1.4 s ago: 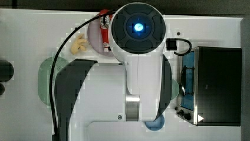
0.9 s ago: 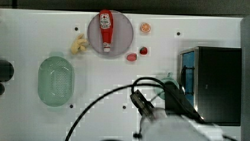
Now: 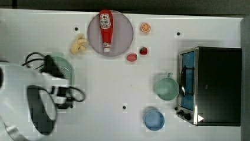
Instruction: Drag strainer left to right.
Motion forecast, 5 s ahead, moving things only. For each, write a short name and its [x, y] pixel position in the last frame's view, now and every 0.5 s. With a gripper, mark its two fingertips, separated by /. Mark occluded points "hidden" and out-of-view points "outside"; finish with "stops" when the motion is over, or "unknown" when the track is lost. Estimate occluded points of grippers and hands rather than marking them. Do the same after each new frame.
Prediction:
green oval strainer: [56, 81] [56, 81] [57, 82] [60, 81] [65, 79] [89, 83] [109, 83] [126, 83] [135, 85] [137, 86] [137, 86]
gripper: [67, 99]/[55, 80] [43, 104]/[38, 86] [58, 93]/[57, 77] [73, 90]/[74, 75] [79, 87]/[79, 72] [97, 91]/[99, 76] [120, 92]/[122, 77] [134, 91]/[136, 76] [145, 95]/[146, 80] [140, 95]/[137, 80] [148, 85]/[134, 65]

